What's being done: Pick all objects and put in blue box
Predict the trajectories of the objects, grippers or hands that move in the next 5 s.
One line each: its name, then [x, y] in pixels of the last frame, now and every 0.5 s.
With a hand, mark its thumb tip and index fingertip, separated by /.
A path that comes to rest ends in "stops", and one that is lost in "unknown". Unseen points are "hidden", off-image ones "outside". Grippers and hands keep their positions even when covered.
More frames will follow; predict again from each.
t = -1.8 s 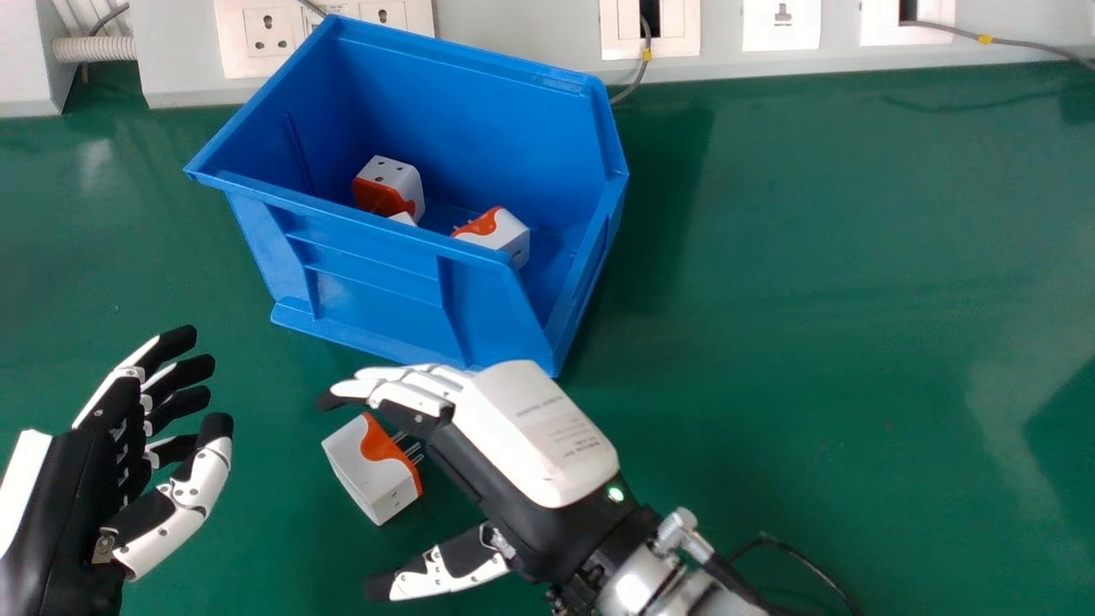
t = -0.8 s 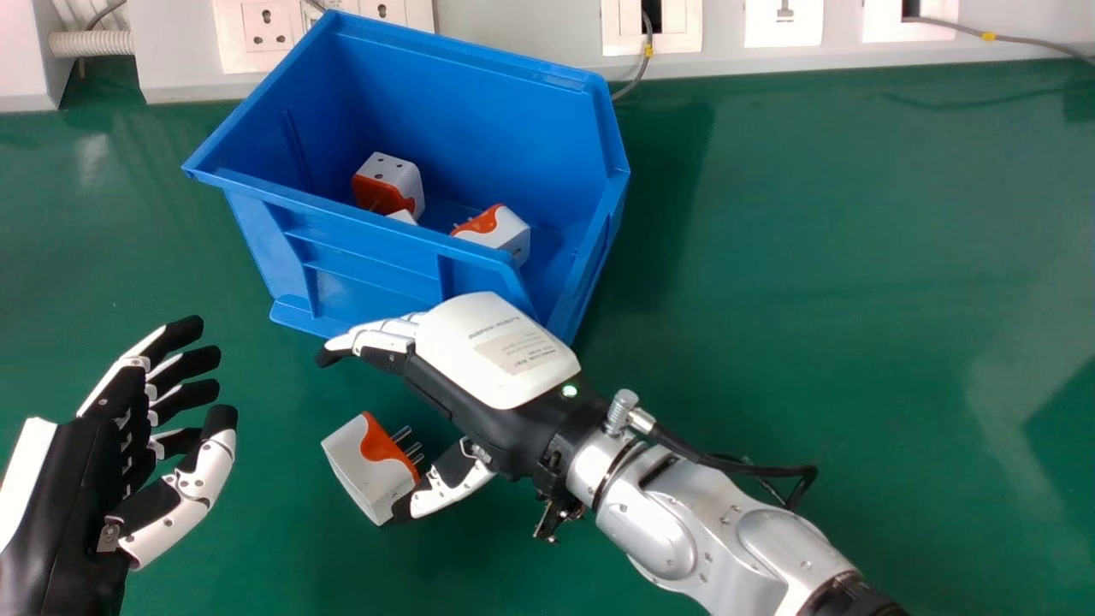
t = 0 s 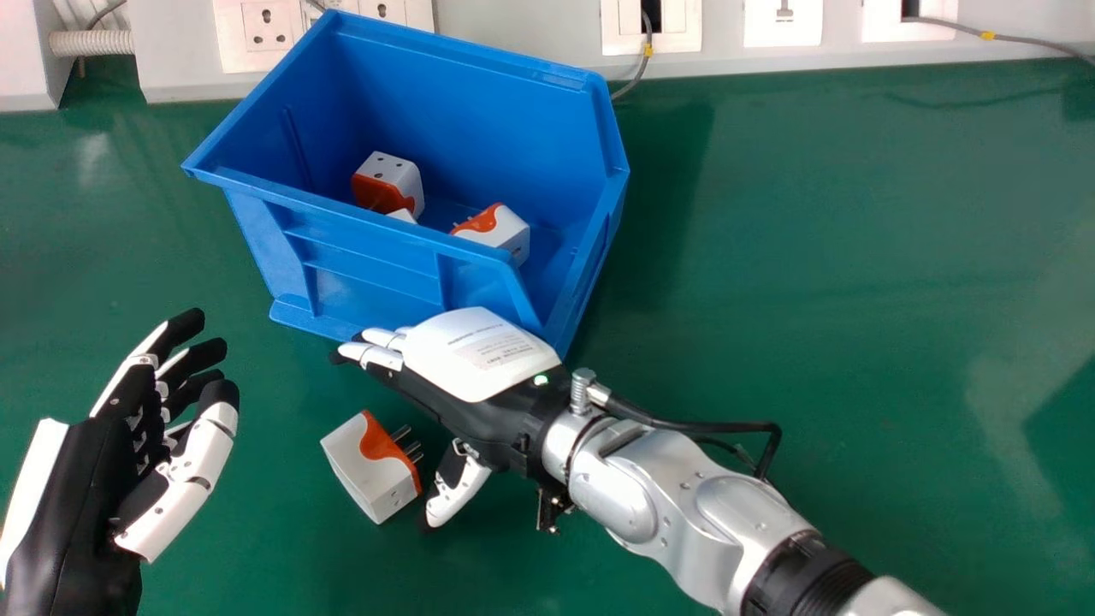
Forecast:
white and orange plug adapter: [373, 465] [373, 465] [370, 467] [364, 464] [359, 468] [358, 469] [355, 469] [350, 474] [344, 481] stops
white and orange plug adapter: [493, 240] [493, 240] [490, 240] [483, 240] [478, 240] [477, 240] [475, 241] [469, 243] stops
left robot hand: [224, 388]/[197, 317] [212, 376]/[195, 317] [225, 378]/[209, 318] [230, 373]/[214, 313] [239, 369]/[221, 310] stops
right robot hand: [428, 522]/[337, 356] [426, 525]/[335, 363] [422, 527]/[327, 366] [414, 526]/[320, 380] [408, 527]/[314, 385] [407, 528]/[306, 389] [405, 531]/[296, 397] [400, 538]/[287, 412] [395, 546]/[279, 428] [395, 546]/[281, 436] [394, 547]/[284, 444]

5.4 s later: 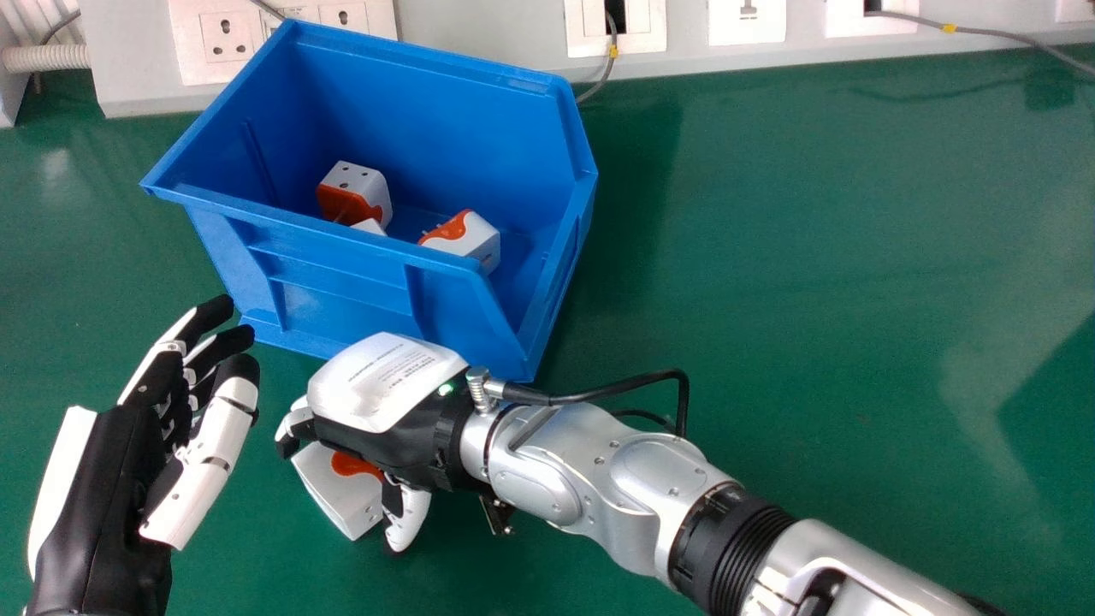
white and orange plug adapter: [342, 481] [344, 481] [354, 486] [354, 500] [378, 495] [403, 490] [441, 473] [507, 441] [608, 413] [703, 344] [717, 226]
left robot hand: [245, 361]/[226, 305] [252, 363]/[233, 306] [258, 364]/[240, 308] [262, 366]/[243, 311] [257, 362]/[238, 309] [253, 358]/[234, 306] [251, 351]/[232, 300] [253, 340]/[234, 291] [254, 339]/[235, 289] stops
right robot hand: [394, 548]/[286, 450] [394, 548]/[287, 464] [392, 549]/[308, 474] [390, 575]/[308, 486] [403, 574]/[332, 476] [415, 572]/[357, 466] [439, 558]/[394, 443] [489, 526]/[461, 400] [578, 495]/[568, 362] [662, 418]/[668, 295] [676, 298]/[690, 171]

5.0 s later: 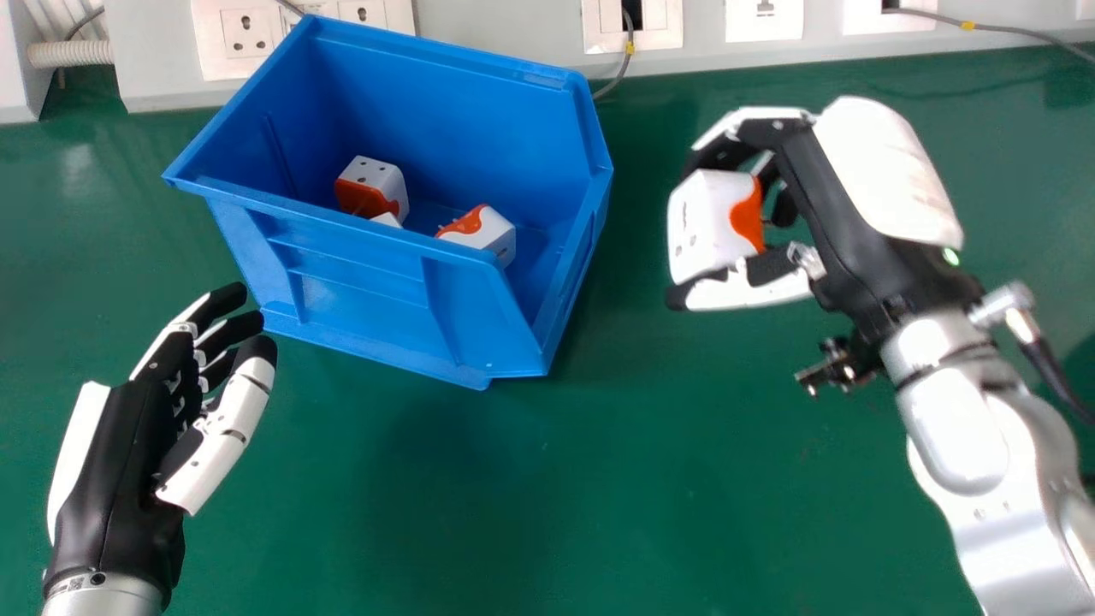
white and orange plug adapter: [717, 226] [620, 200] [523, 173] [482, 169] [479, 179] [475, 189] [469, 205] [463, 218] stops
white and orange plug adapter: [477, 240] [479, 239] [482, 238] [481, 238] [479, 239] [477, 239] [488, 248] [500, 257] hidden hidden hidden
left robot hand: [262, 342]/[240, 291] [260, 344]/[237, 293] [259, 347]/[235, 295] [261, 350]/[238, 298] [265, 355]/[243, 302] [269, 359]/[248, 305] [272, 362]/[252, 306] [275, 358]/[255, 301] [277, 348]/[257, 293] [279, 342]/[257, 289] [267, 341]/[241, 284]
right robot hand: [676, 298]/[690, 171] [596, 272]/[586, 155] [516, 246]/[483, 140] [488, 241]/[440, 140] [494, 248]/[438, 150] [501, 255]/[436, 160] [511, 246]/[430, 144] [526, 232]/[428, 107] [555, 233]/[465, 69] [619, 262]/[585, 50] [760, 318]/[890, 87]

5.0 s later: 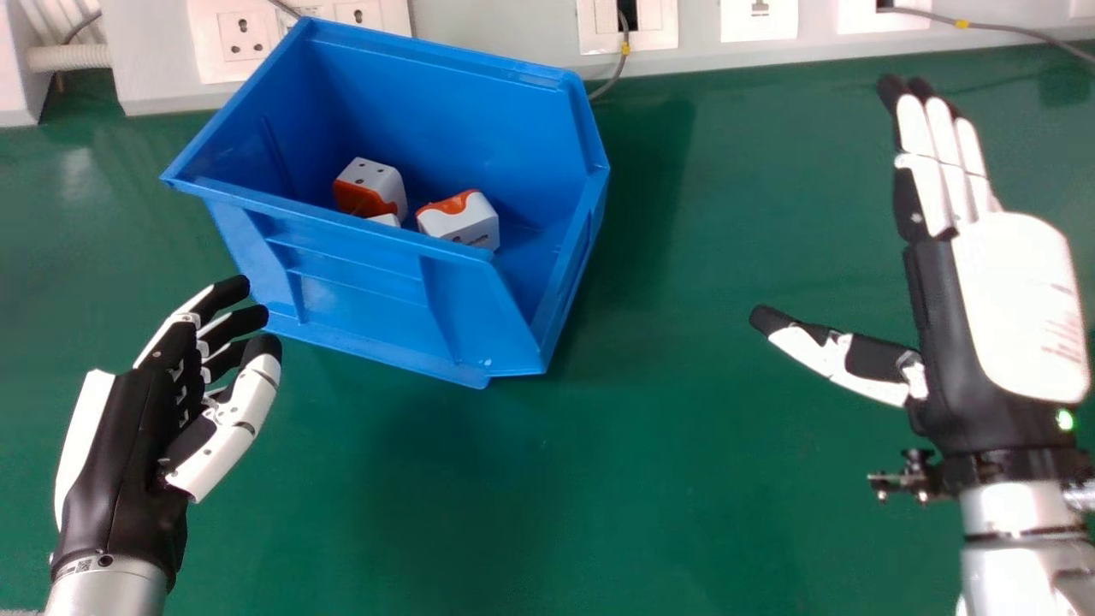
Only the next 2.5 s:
left robot hand: [267, 341]/[241, 284] [241, 349]/[218, 291] [206, 358]/[185, 298] [178, 380]/[161, 321] [178, 383]/[164, 325] [193, 370]/[178, 310]
right robot hand: [760, 318]/[890, 87] [787, 377]/[899, 209] [810, 393]/[889, 277] [827, 406]/[885, 306] [848, 415]/[903, 315] [873, 411]/[929, 313]

